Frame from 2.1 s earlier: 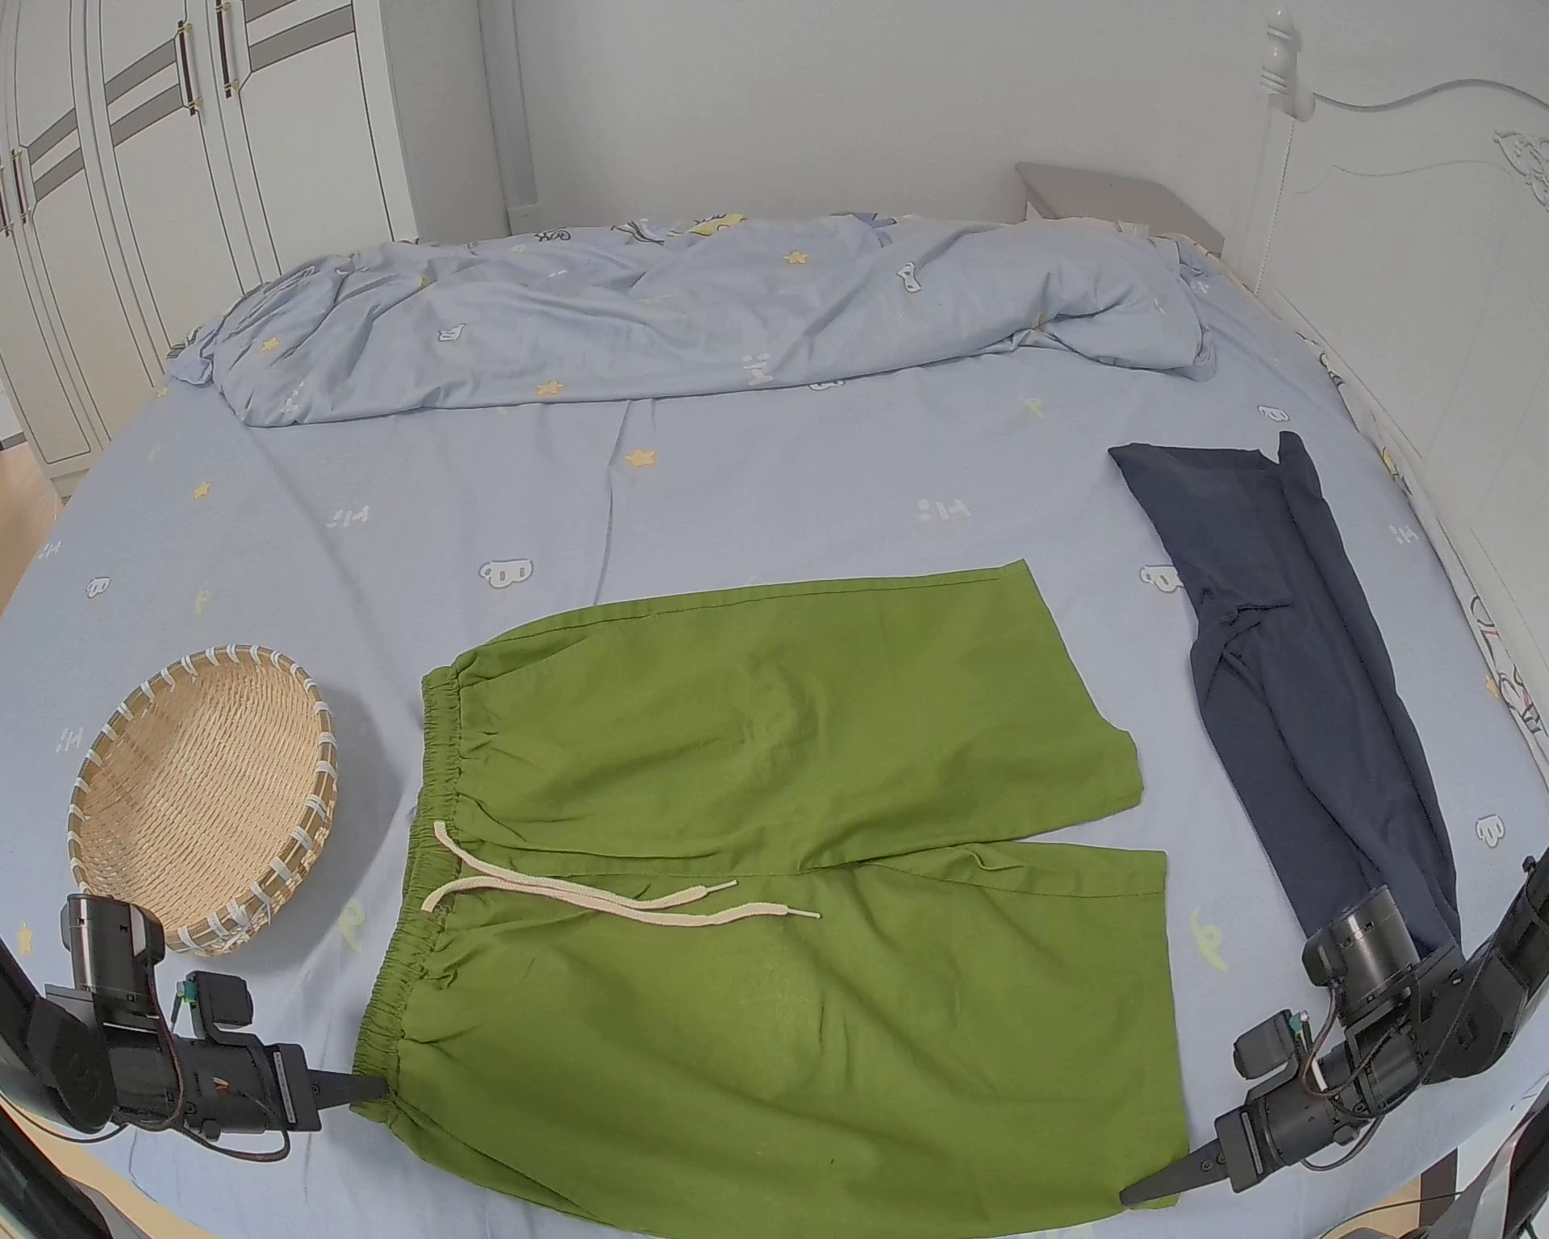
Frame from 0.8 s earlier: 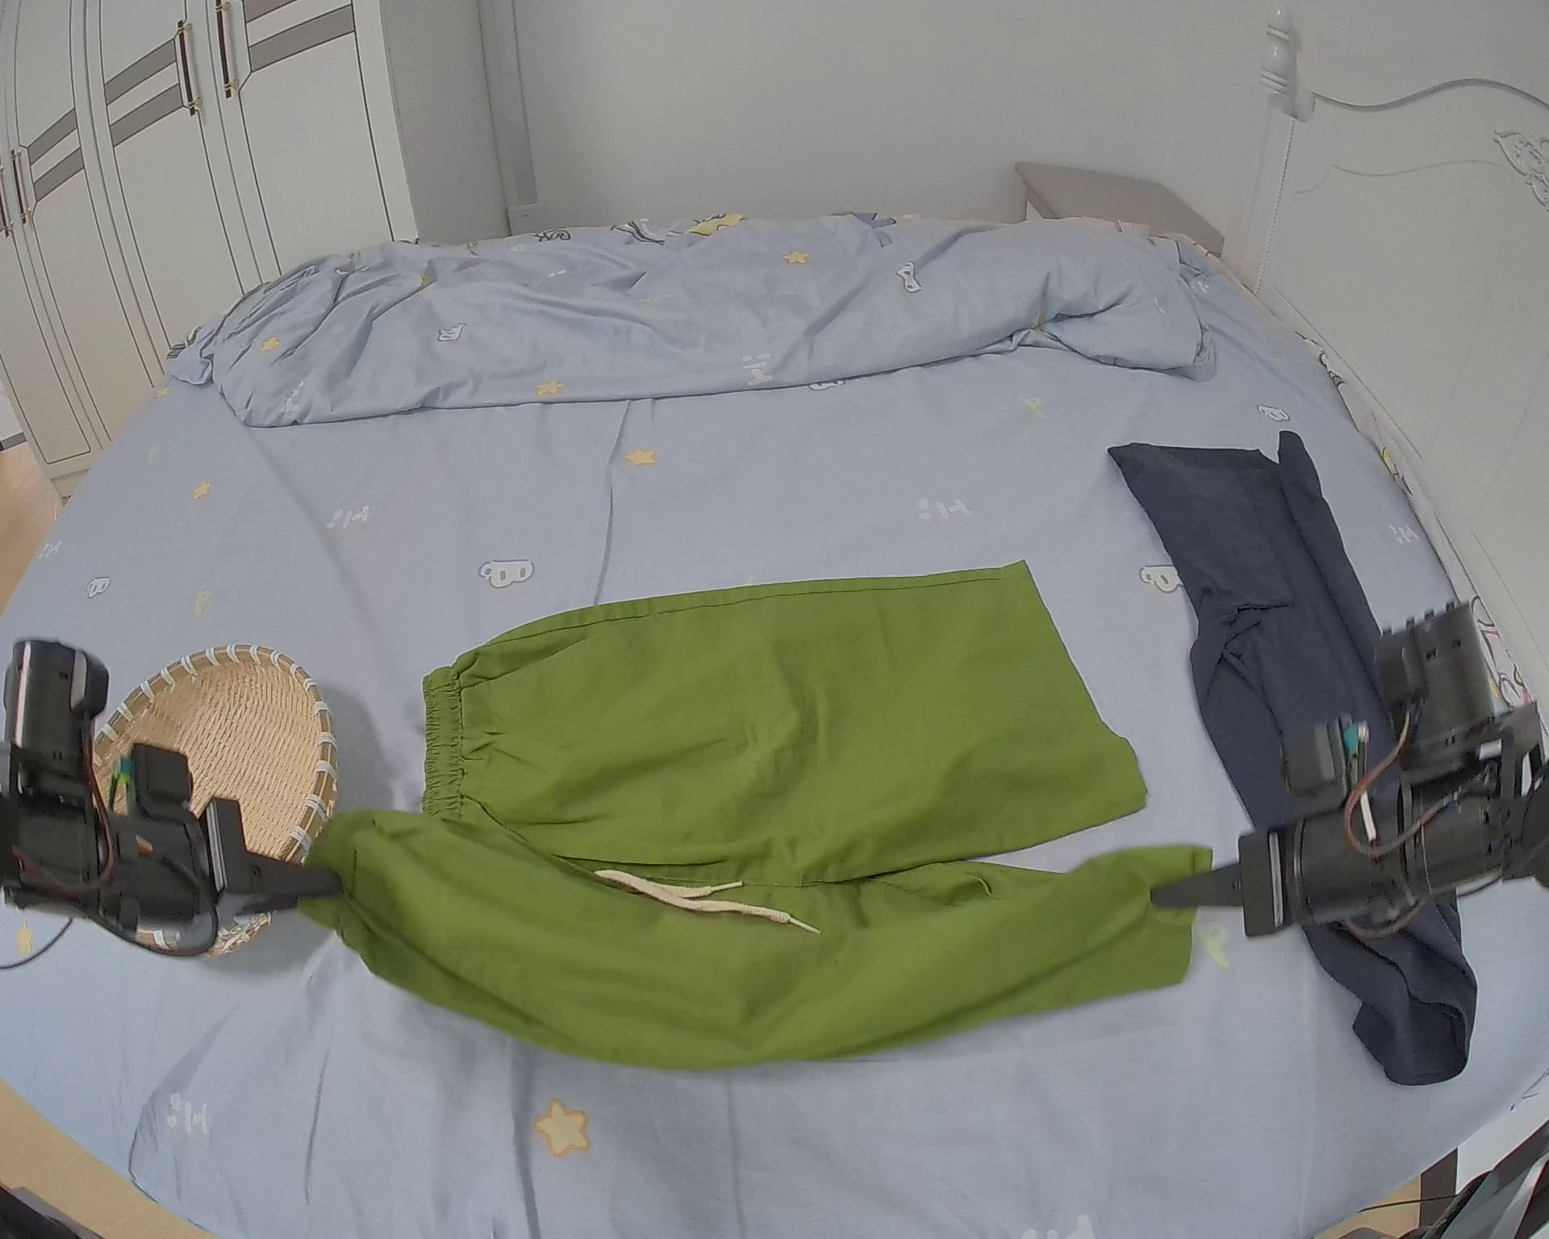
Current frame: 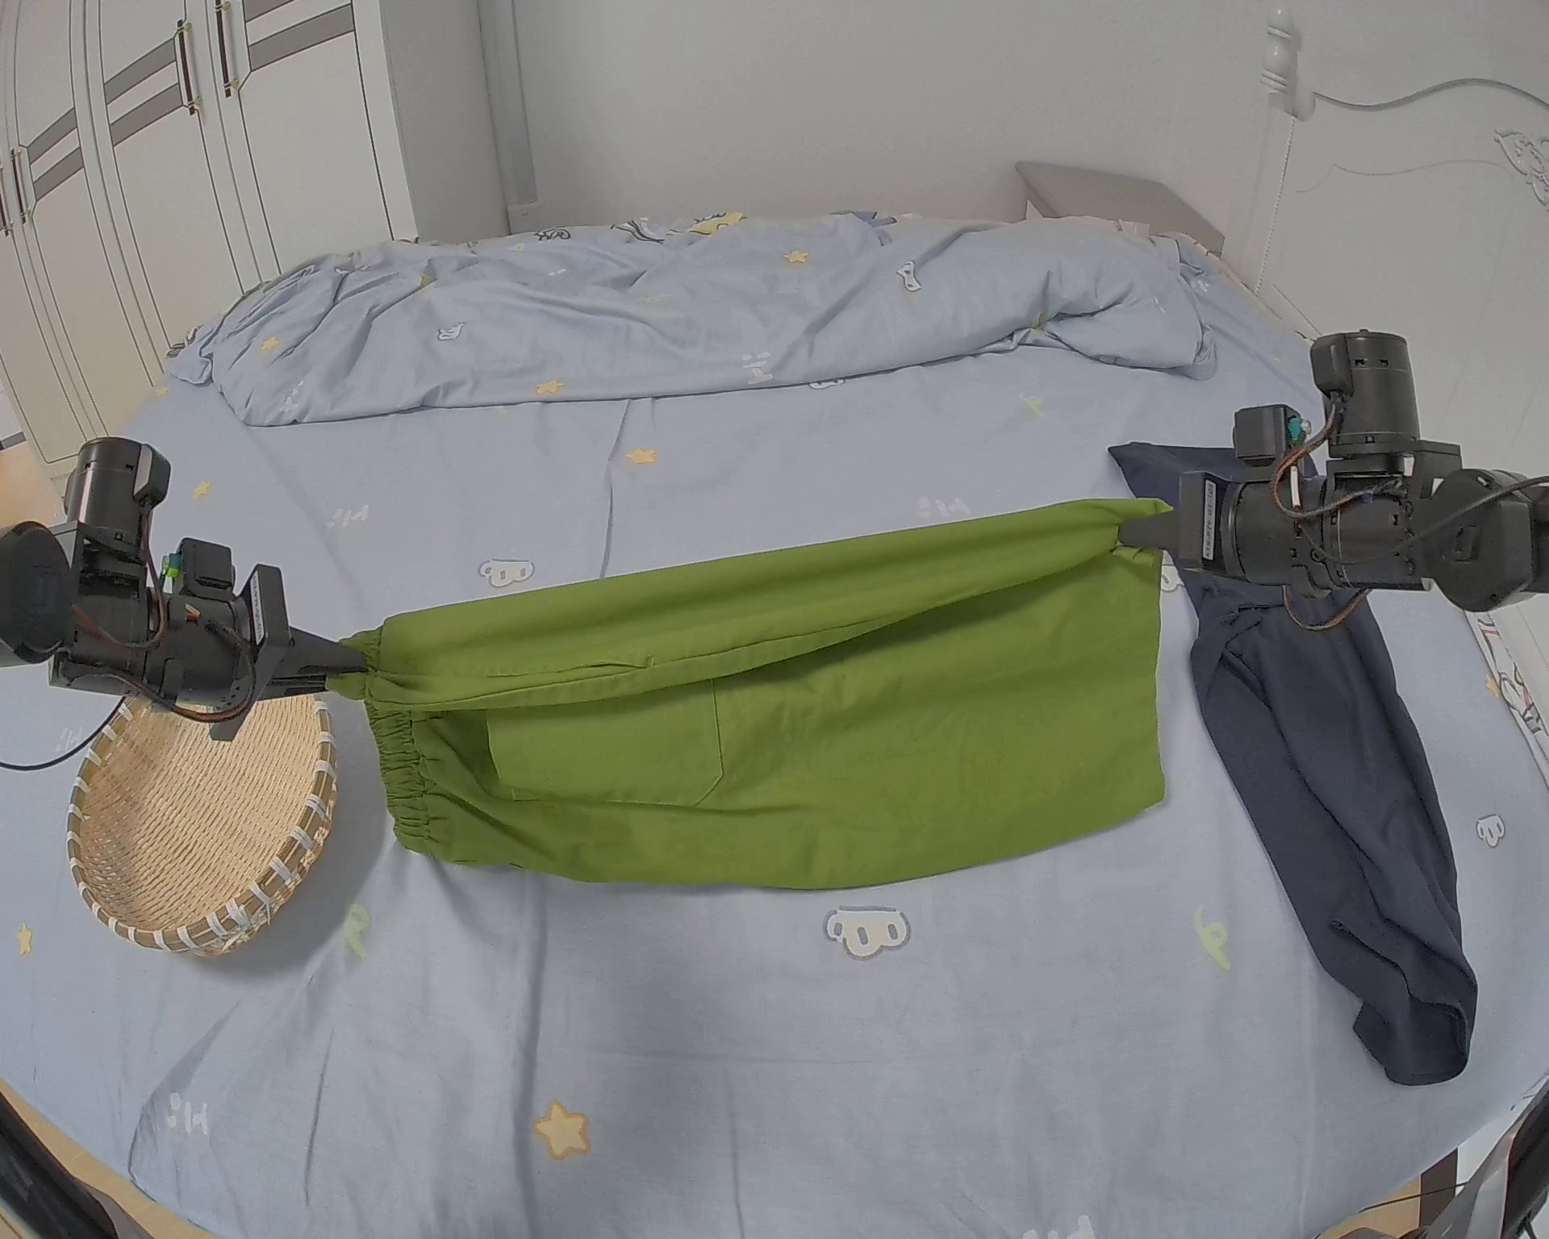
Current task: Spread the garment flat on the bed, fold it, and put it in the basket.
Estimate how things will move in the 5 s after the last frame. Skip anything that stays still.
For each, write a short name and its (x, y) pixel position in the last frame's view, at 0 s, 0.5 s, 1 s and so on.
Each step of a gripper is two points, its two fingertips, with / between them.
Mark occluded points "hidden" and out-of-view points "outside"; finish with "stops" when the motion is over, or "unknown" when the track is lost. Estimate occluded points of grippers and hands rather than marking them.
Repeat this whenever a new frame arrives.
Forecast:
robot's left gripper: (352, 668)/(359, 661) (380, 664)/(386, 657) (397, 677)/(404, 670) (408, 687)/(425, 669) (438, 699)/(511, 629) (487, 613)/(557, 534) (498, 613)/(563, 534) (448, 628)/(514, 540) (407, 730)/(473, 667) (429, 741)/(496, 682) (444, 735)/(505, 680)
robot's right gripper: (1130, 532)/(1137, 534) (1097, 550)/(1105, 551) (1077, 574)/(1084, 575) (1054, 585)/(1089, 590) (1025, 598)/(1108, 609) (1032, 597)/(1118, 609) (1054, 585)/(1140, 601) (1086, 590)/(1160, 627) (1138, 605)/(1200, 652) stops

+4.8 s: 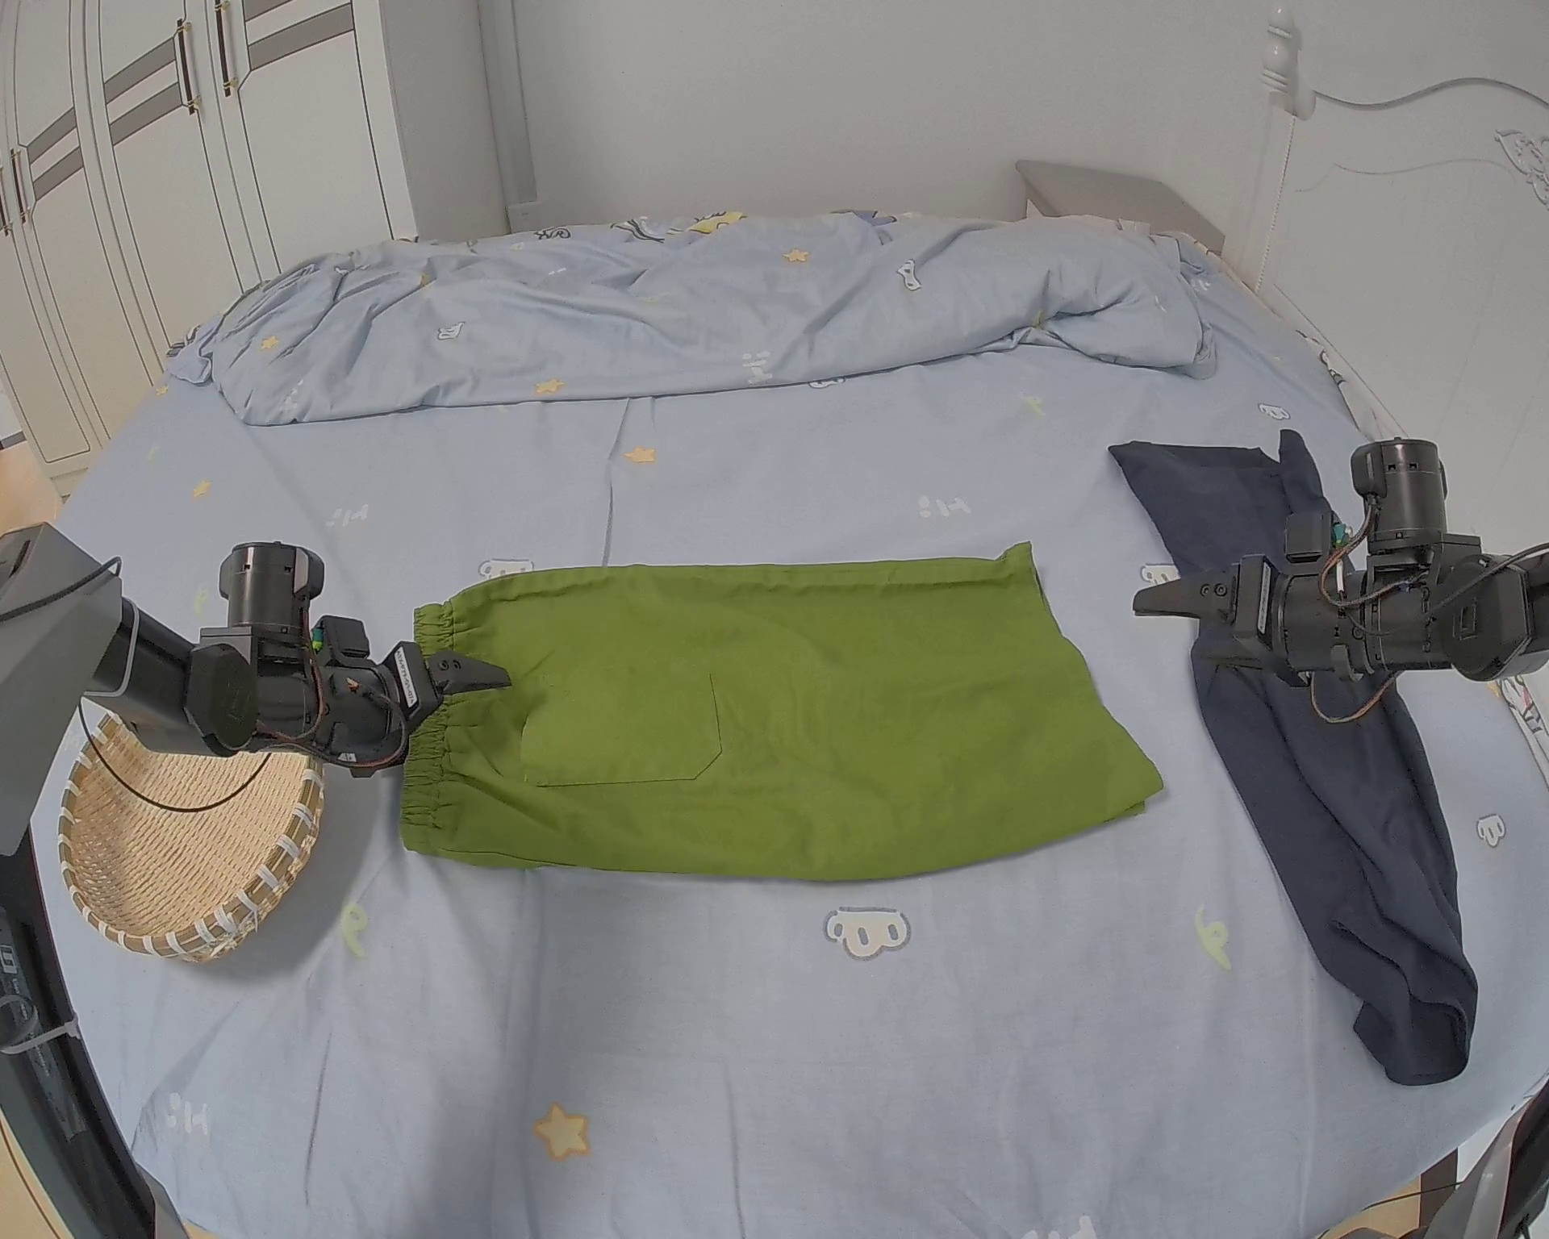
green shorts: (770, 716) (768, 715) (761, 711) (758, 709) (758, 709) (759, 749) (762, 852) (771, 1009) (743, 1046) (676, 1041) (643, 1025)
robot's left gripper: (440, 736)/(505, 677) (471, 715)/(480, 708) (458, 683)/(469, 673) (458, 676)/(468, 666) (459, 676)/(470, 666) (455, 693)/(465, 683) (416, 837)/(428, 829) (394, 983)/(407, 979) (389, 983)/(402, 979) (312, 953)/(325, 951) (282, 903)/(295, 900)
robot's right gripper: (1137, 606)/(1201, 651) (1131, 613)/(1195, 657) (1091, 696)/(1158, 732) (1056, 754)/(1126, 784) (1082, 779)/(1090, 782) (1102, 756)/(1110, 759) (1164, 883)/(1172, 885) (1202, 1094)/(1210, 1092) (1174, 1123)/(1231, 1106) (1173, 996)/(1243, 990) (1147, 957)/(1221, 955)

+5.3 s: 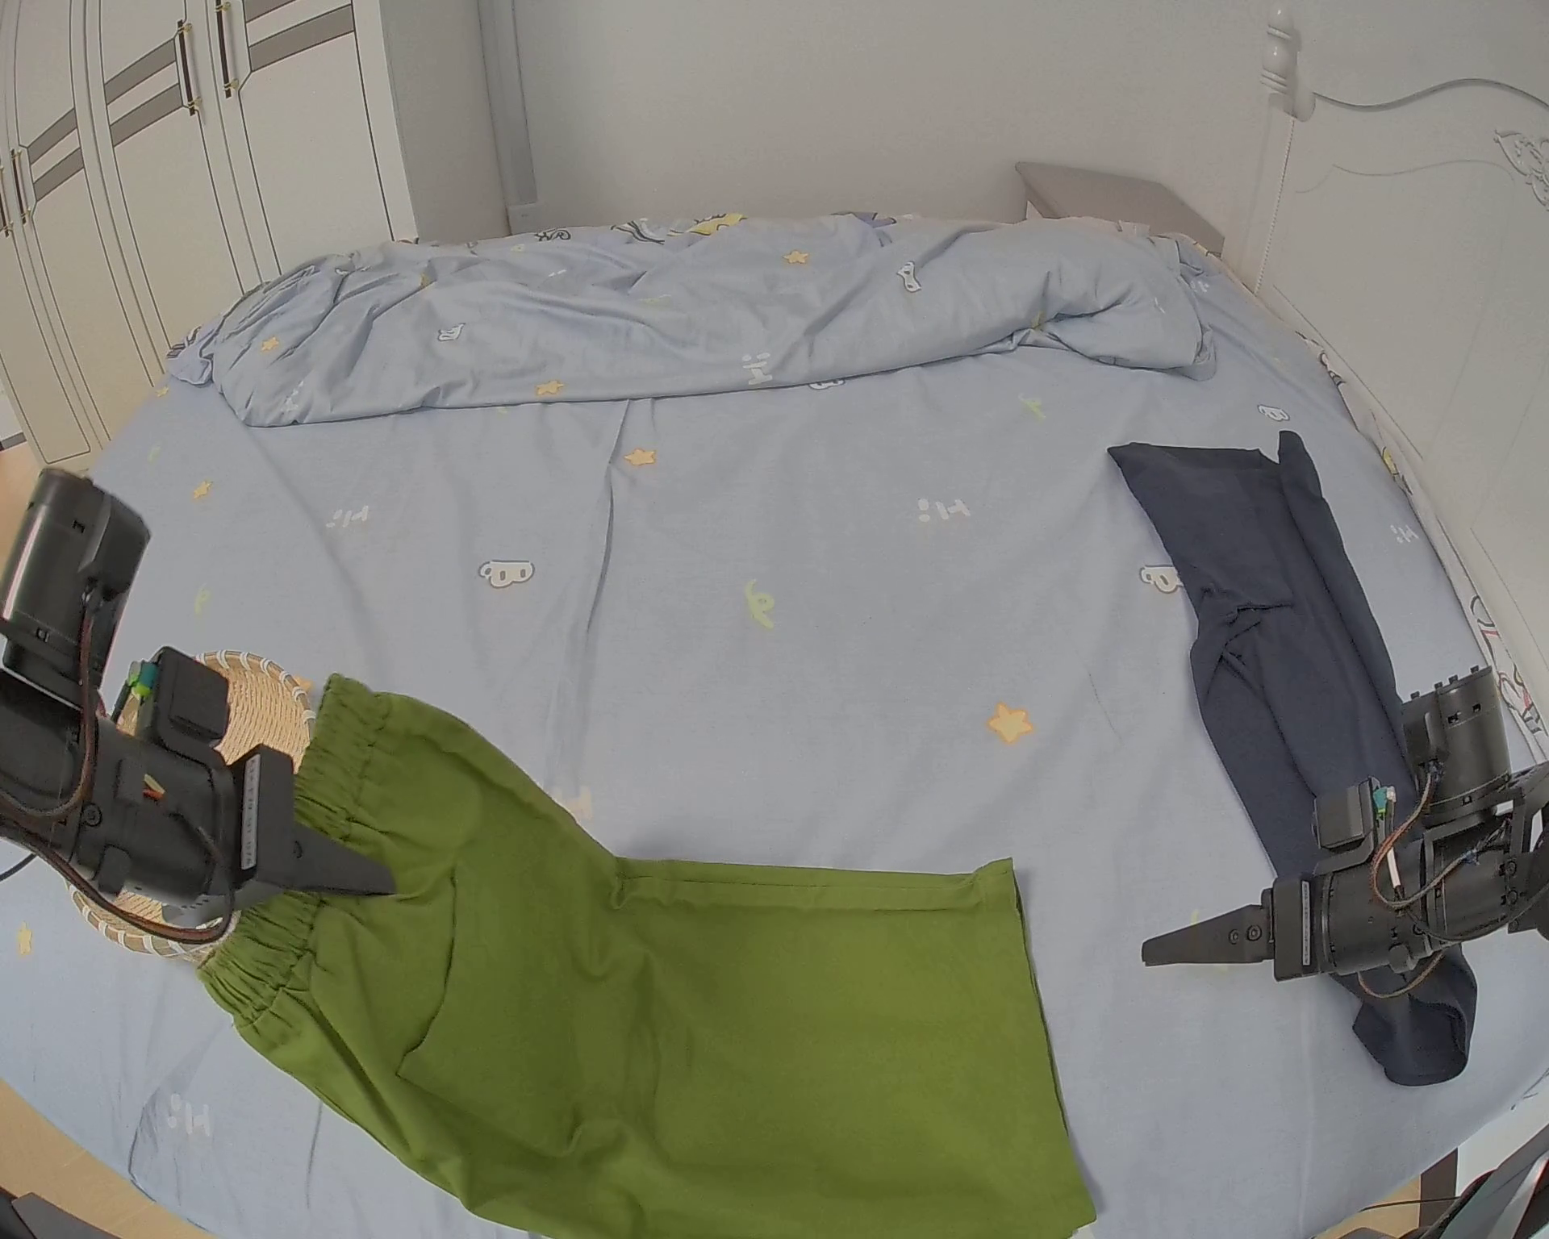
green shorts: (661, 1016) (728, 1026) (795, 1035) (837, 1043) (842, 1049) (847, 1055) (849, 1057) (858, 1059) (867, 1060) (843, 1040) (745, 1006)
robot's left gripper: (372, 884)/(390, 878) (619, 870)/(646, 854) (781, 913)/(812, 900) (879, 966)/(920, 951) (903, 1015)/(1097, 942) (645, 981)/(784, 932) (559, 1012)/(655, 997) (648, 1053)/(751, 1044) (722, 1076)/(829, 1077) (775, 1064)/(786, 1064) (672, 985)/(683, 982)
robot's right gripper: (1147, 953)/(1221, 952) (1154, 951)/(1226, 948) (1151, 959)/(1224, 954) (1151, 960)/(1224, 955) (1151, 960)/(1224, 955) (1116, 976)/(1190, 961) (960, 1103)/(1040, 1049) (926, 1194)/(1003, 1144) (952, 1174)/(1024, 1134) (964, 1142)/(1033, 1107) (1036, 945)/(1099, 948)

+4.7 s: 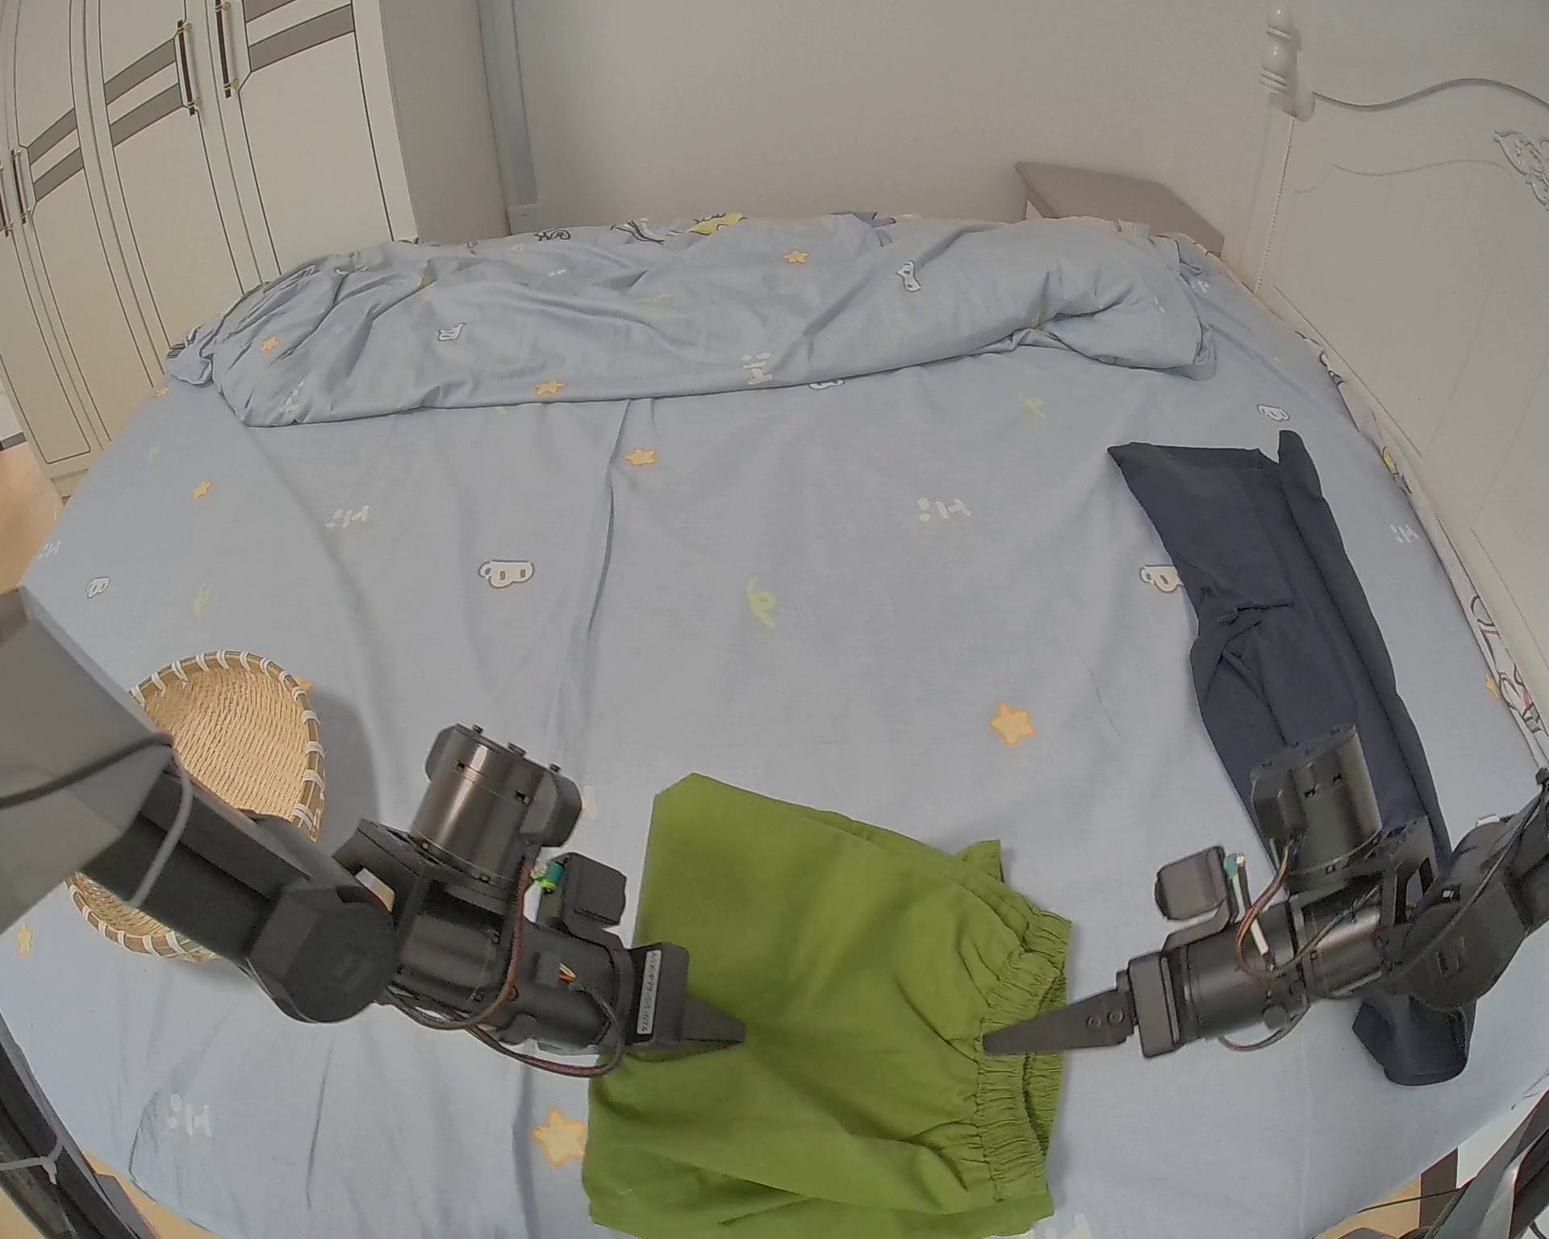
green shorts: (825, 1026) (692, 992) (635, 970) (616, 964) (604, 960) (530, 844) (452, 796) (376, 772) (361, 769) stops
round wicker basket: (191, 806) (191, 806) (238, 815) (311, 827) (381, 836) (395, 837) stops
robot's left gripper: (733, 1026)/(743, 1025) (624, 974)/(635, 972) (571, 925)/(582, 923) (583, 941)/(594, 940) (555, 952)/(567, 956) (498, 874)/(510, 883) (293, 635)/(302, 636) (304, 732)/(312, 731) (316, 811)/(342, 805) (258, 748)/(344, 741) (177, 782)/(264, 825)
robot's right gripper: (986, 1050)/(1053, 1032) (1046, 930)/(1108, 934) (1056, 923)/(1116, 926) (1055, 926)/(1115, 927) (1057, 928)/(1117, 929) (1061, 926)/(1120, 926) (1061, 929)/(1120, 929) (1066, 930)/(1123, 928) (1069, 936)/(1124, 929) (1070, 934)/(1126, 927) (1208, 953)/(1251, 918)

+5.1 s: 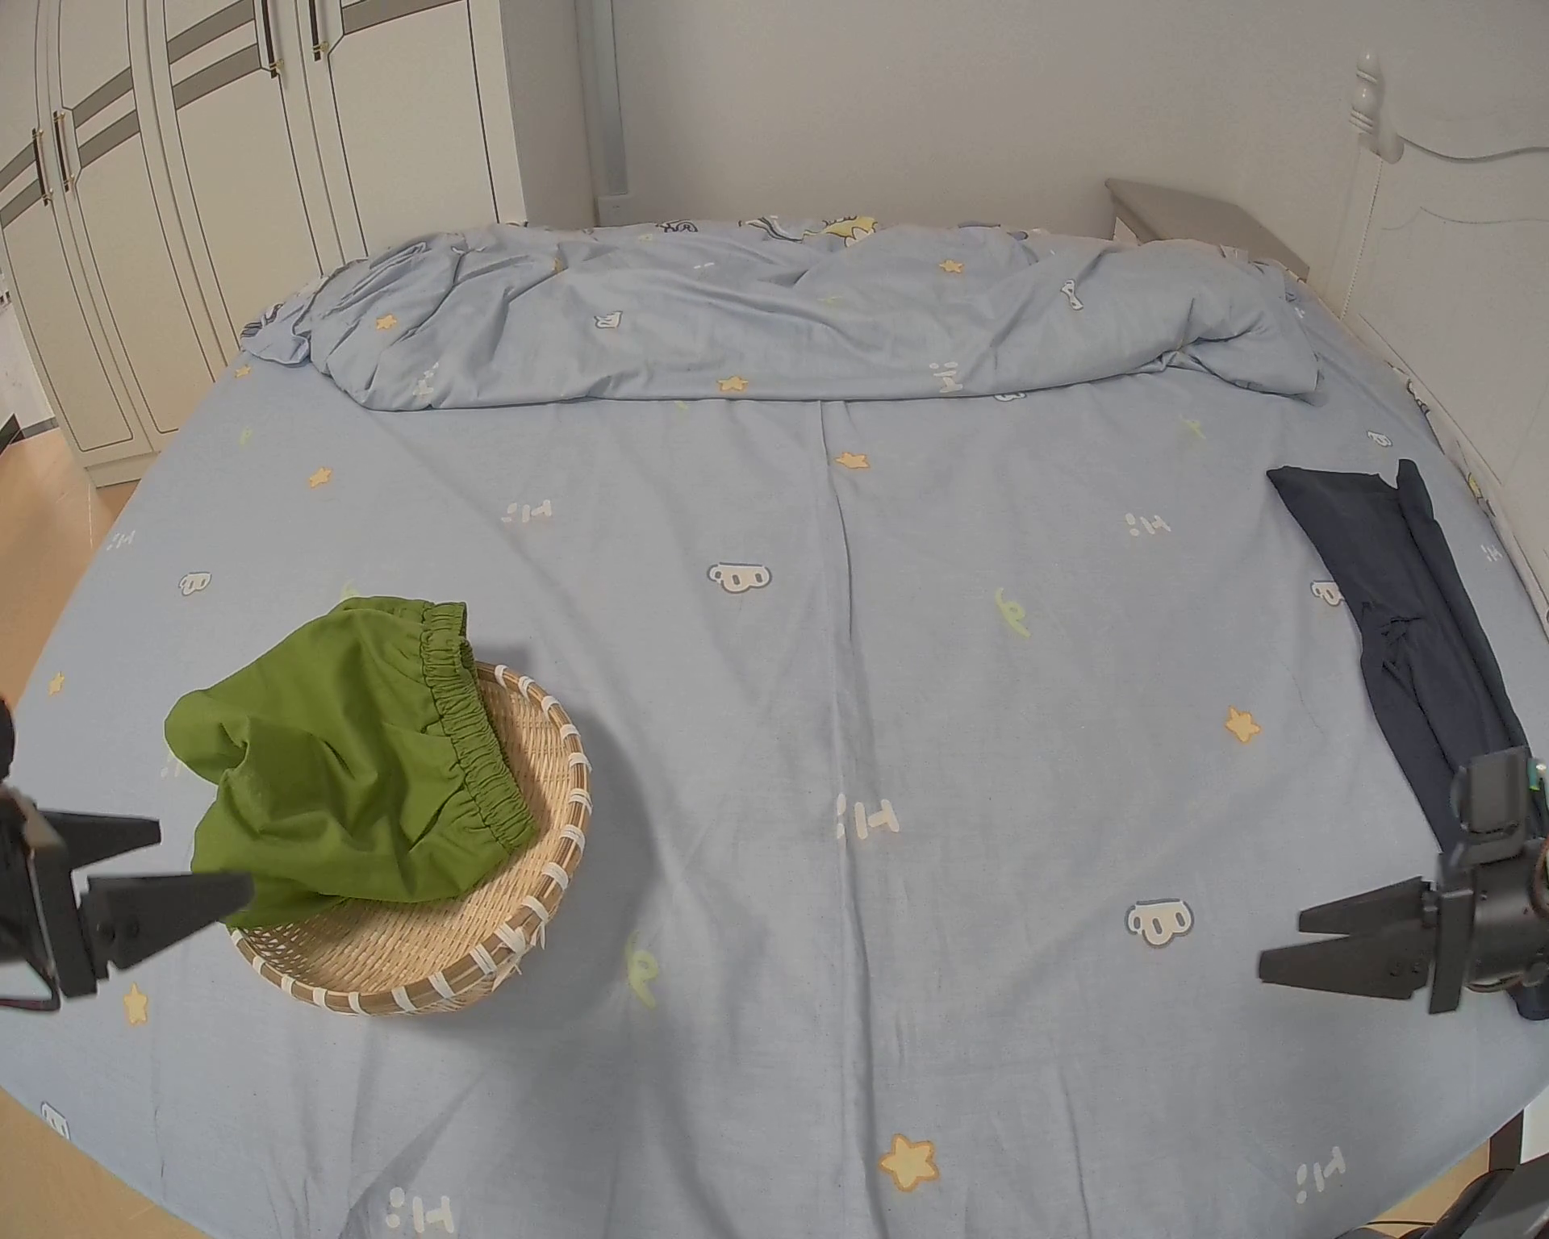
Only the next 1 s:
robot's left gripper: (158, 819)/(246, 874) (154, 1076)/(253, 1179) (120, 1096)/(228, 1183)
robot's right gripper: (1258, 966)/(1297, 921) (1429, 1149)/(1460, 1043) (1412, 1156)/(1475, 1055)

